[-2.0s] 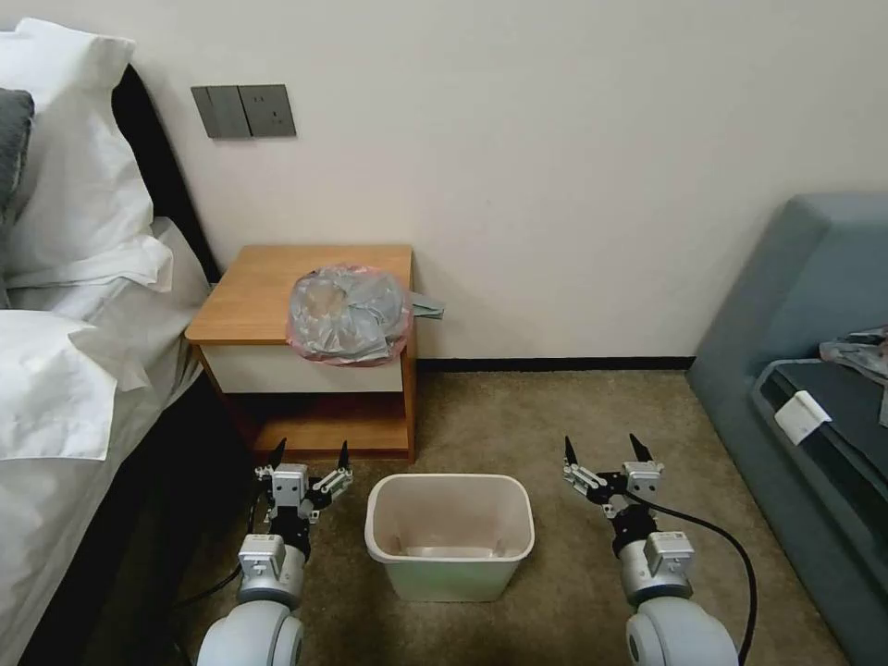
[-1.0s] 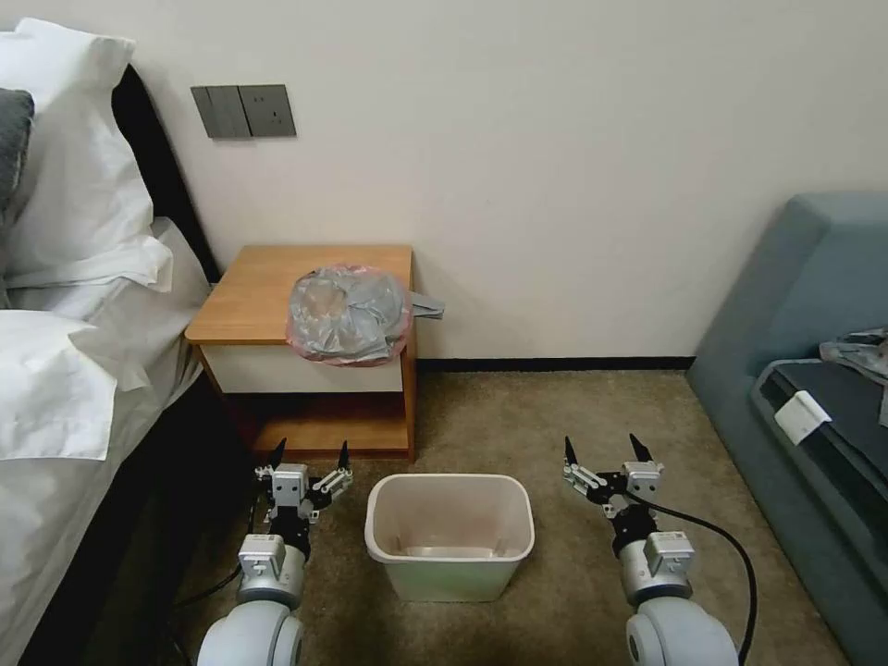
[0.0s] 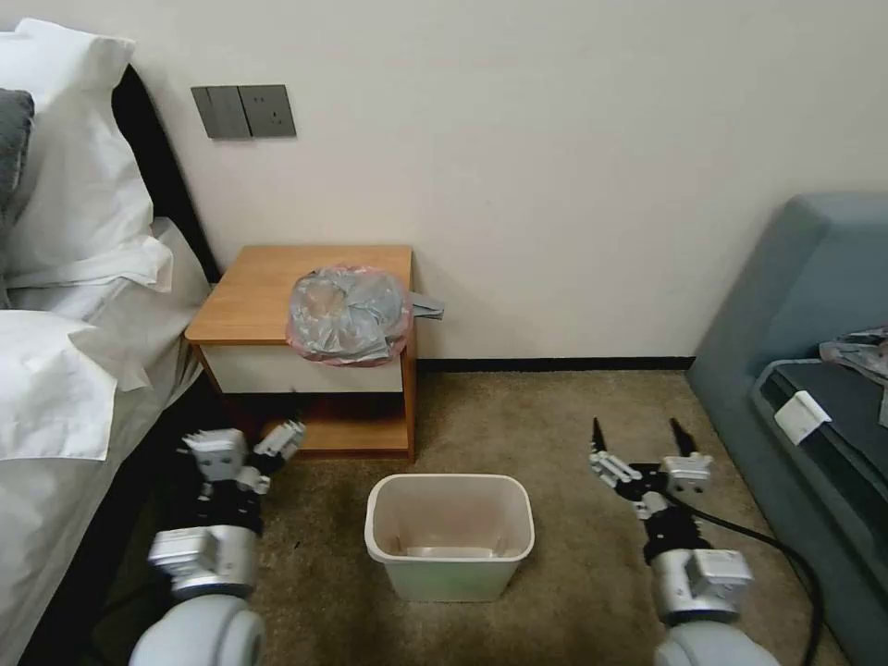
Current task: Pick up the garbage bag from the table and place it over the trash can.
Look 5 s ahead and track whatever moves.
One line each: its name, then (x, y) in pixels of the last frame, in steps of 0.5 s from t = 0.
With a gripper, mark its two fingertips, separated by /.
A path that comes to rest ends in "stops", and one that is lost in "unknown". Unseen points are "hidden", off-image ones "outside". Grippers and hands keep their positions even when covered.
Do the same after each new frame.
gray plastic garbage bag: (352, 315) (352, 315) (352, 315) (352, 315) (352, 315) (352, 315) (352, 314) (351, 314) (357, 370) (383, 494) (395, 543)
robot's left gripper: (214, 393)/(291, 384) (194, 383)/(281, 378) (203, 374)/(290, 373) (193, 393)/(281, 390) (197, 426)/(282, 418) (196, 424)/(283, 418) (192, 413)/(281, 408) (192, 413)/(281, 407) (191, 402)/(282, 396) (200, 388)/(289, 385) (206, 392)/(293, 390)
robot's right gripper: (676, 420)/(599, 419) (675, 408)/(594, 408) (629, 393)/(571, 382) (528, 356)/(492, 336) (459, 331)/(451, 297) (427, 319)/(425, 286) (420, 303)/(419, 289) (421, 295)/(421, 295) (424, 342)/(424, 342) (445, 454)/(445, 454) (463, 501)/(457, 497)

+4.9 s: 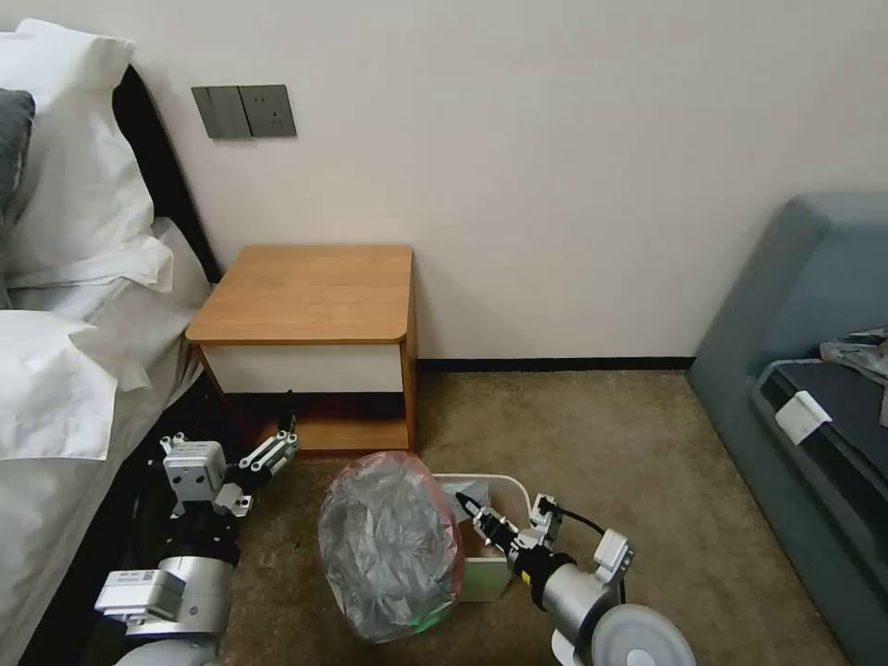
gray plastic garbage bag: (393, 544) (402, 541) (403, 541) (403, 541) (404, 541) (404, 541) (405, 541) (415, 538) stops
robot's left gripper: (205, 391)/(292, 389) (211, 399)/(294, 396) (226, 410)/(306, 409) (270, 442)/(342, 441) (303, 489)/(371, 482) (320, 515)/(379, 499) (331, 514)/(372, 502) (344, 511)/(384, 501) (347, 507)/(382, 502) (348, 512)/(386, 508) (354, 509)/(388, 506)
robot's right gripper: (459, 498)/(457, 496) (500, 499)/(478, 483) (535, 492)/(498, 463) (534, 476)/(501, 443) (541, 473)/(508, 440) (544, 475)/(510, 443) (537, 477)/(503, 446) (531, 478)/(498, 448) (530, 480)/(497, 450) (529, 481)/(496, 450) (527, 486)/(494, 457)

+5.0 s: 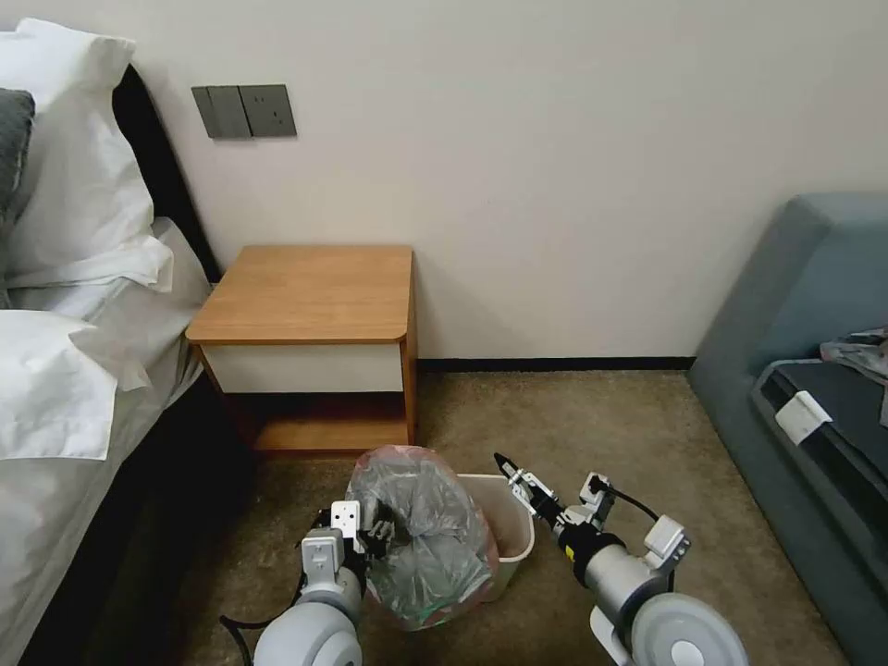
gray plastic garbage bag: (420, 536) (425, 537) (412, 512) (409, 496) (405, 481) (409, 469) (419, 459) (423, 458) (418, 461) (409, 449) (402, 441)
cream plastic trash can: (450, 534) (450, 534) (431, 504) (430, 490) (428, 477) (426, 468) (424, 462) (422, 461) (415, 462) (406, 452) (400, 444)
robot's left gripper: (354, 509)/(388, 506) (367, 511)/(385, 509) (358, 482)/(362, 481) (353, 444)/(358, 444) (353, 439)/(357, 439) (353, 449)/(357, 448) (345, 454)/(349, 452) (345, 450)/(348, 449) (335, 444)/(339, 443) (322, 442)/(325, 440) (317, 441)/(321, 439)
robot's right gripper: (527, 486)/(494, 457) (527, 491)/(494, 463) (502, 452)/(461, 443) (466, 441)/(418, 448) (445, 440)/(417, 440) (432, 429)/(430, 429) (479, 387)/(479, 387) (498, 403)/(498, 403) (499, 412)/(495, 410) (513, 410)/(488, 395) (499, 419)/(481, 387)

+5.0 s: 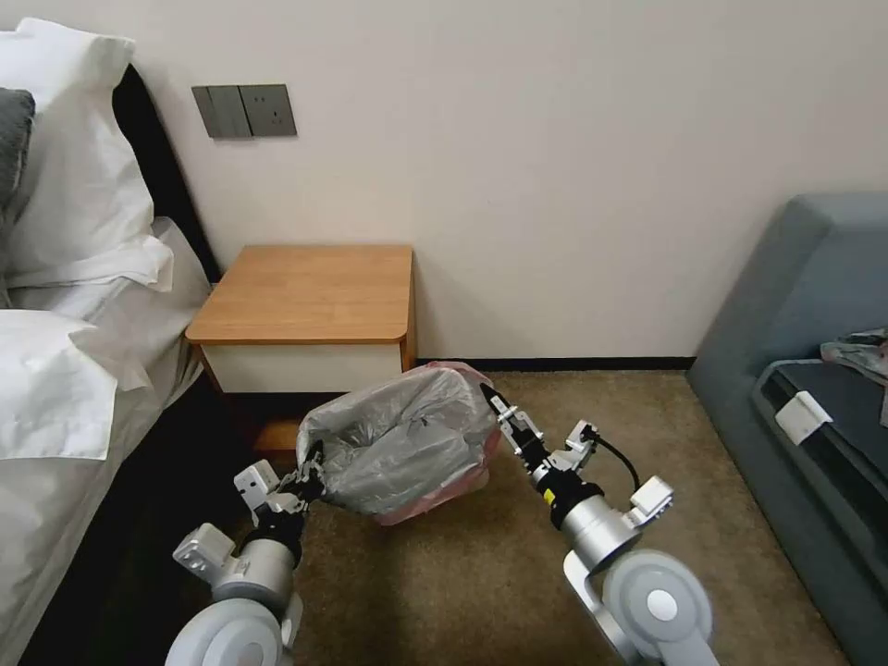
gray plastic garbage bag: (402, 441) (404, 440) (408, 441) (412, 436) (409, 428) (409, 445) (420, 460) (427, 463) stops
cream plastic trash can: (400, 444) (404, 443) (409, 443) (412, 440) (407, 430) (408, 447) (420, 464) (427, 467) (429, 466) stops
robot's left gripper: (317, 441)/(321, 438) (321, 438)/(324, 436) (327, 439)/(329, 436) (330, 434)/(333, 431) (323, 428)/(326, 426) (323, 432)/(326, 430) (351, 429)/(355, 429) (354, 427)/(358, 426) (357, 423)/(361, 423) (358, 420)/(362, 420) (361, 415)/(365, 415)
robot's right gripper: (502, 418)/(483, 387) (487, 410)/(477, 390) (491, 401)/(489, 397) (504, 413)/(504, 413) (528, 430)/(519, 422) (555, 378)/(529, 374) (430, 418)/(416, 438) (421, 460)/(421, 460) (413, 466)/(413, 466) (410, 452)/(410, 452) (408, 458)/(408, 458)

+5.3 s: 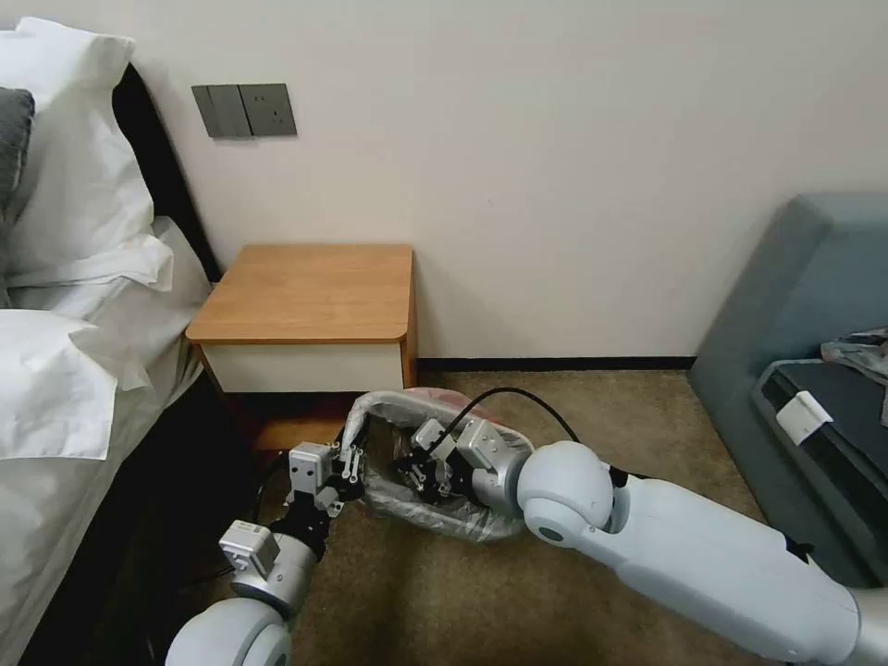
gray plastic garbage bag: (436, 462) (437, 463) (438, 464) (440, 465) (443, 466) (437, 464) (429, 473) (433, 496) (442, 516) (445, 530) (441, 537)
cream plastic trash can: (436, 465) (437, 466) (438, 467) (440, 468) (441, 467) (436, 467) (429, 476) (432, 498) (439, 517) (442, 532) (437, 539)
robot's left gripper: (364, 413)/(368, 414) (364, 410)/(368, 411) (367, 409)/(371, 410) (370, 408)/(374, 409) (374, 406)/(379, 408) (364, 411)/(368, 412) (356, 432)/(360, 432) (361, 472)/(365, 471) (365, 488)/(369, 487) (371, 502)/(375, 501) (358, 510)/(374, 506)
robot's right gripper: (397, 464)/(397, 464) (392, 471)/(392, 472) (402, 460)/(401, 460) (414, 452)/(414, 452) (421, 452)/(421, 452) (416, 454)/(416, 454) (397, 462)/(397, 462) (441, 415)/(436, 418) (522, 382)/(485, 397) (547, 383)/(488, 405) (544, 386)/(487, 407)

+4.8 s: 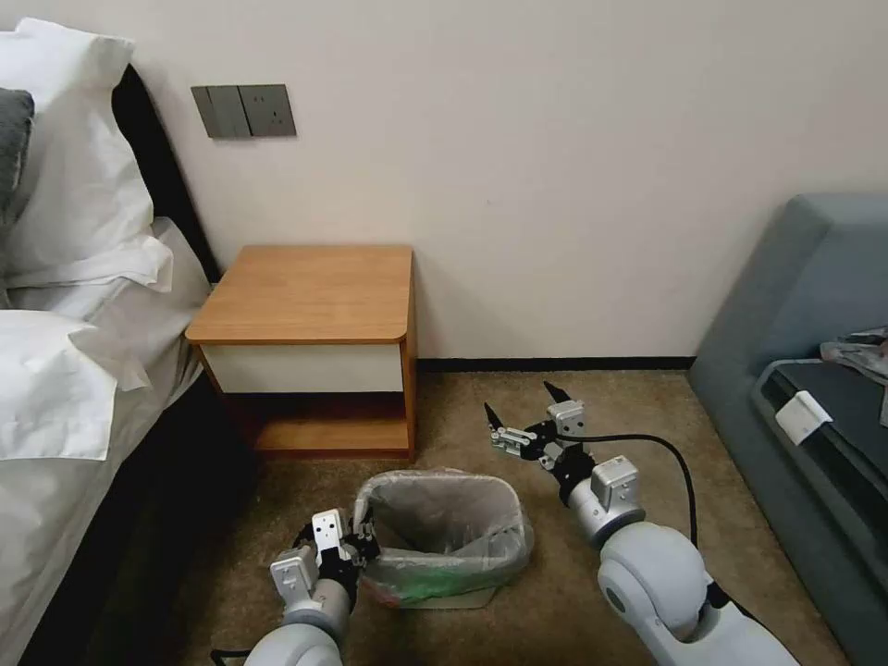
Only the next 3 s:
robot's left gripper: (367, 507)/(372, 506) (340, 516)/(376, 506) (300, 484)/(361, 468) (264, 438)/(337, 435) (229, 459)/(309, 451) (238, 448)/(320, 443) (239, 448)/(320, 443)
robot's right gripper: (545, 385)/(487, 406) (544, 383)/(486, 404) (564, 398)/(507, 413) (633, 426)/(569, 432) (672, 446)/(596, 449) (694, 442)/(611, 440) (693, 443)/(610, 441)

